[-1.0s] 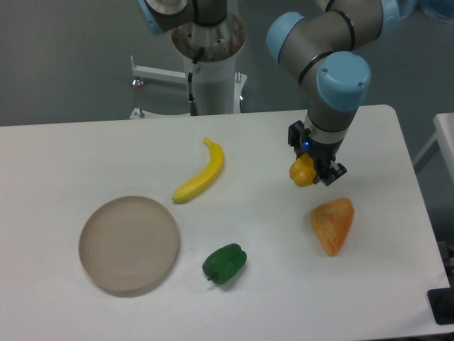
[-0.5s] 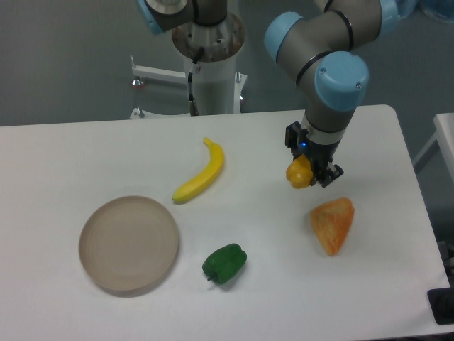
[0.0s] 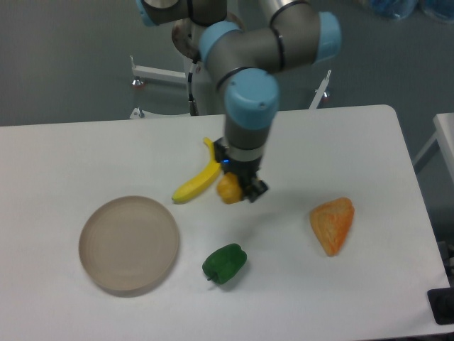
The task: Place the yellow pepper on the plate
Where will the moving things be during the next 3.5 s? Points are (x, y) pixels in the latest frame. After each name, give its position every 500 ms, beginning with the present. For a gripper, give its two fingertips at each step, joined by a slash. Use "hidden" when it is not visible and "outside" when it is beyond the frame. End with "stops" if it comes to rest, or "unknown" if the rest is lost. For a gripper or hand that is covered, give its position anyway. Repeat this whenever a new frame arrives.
yellow pepper: (233, 187) (163, 209) (126, 238) (126, 242) stops
gripper: (235, 189)/(234, 188) (167, 208)/(166, 207) (128, 242)/(125, 239) (135, 254)/(113, 225) (161, 245)/(135, 217) (242, 221)/(210, 196) (301, 193)/(273, 165) (321, 185)/(295, 155)

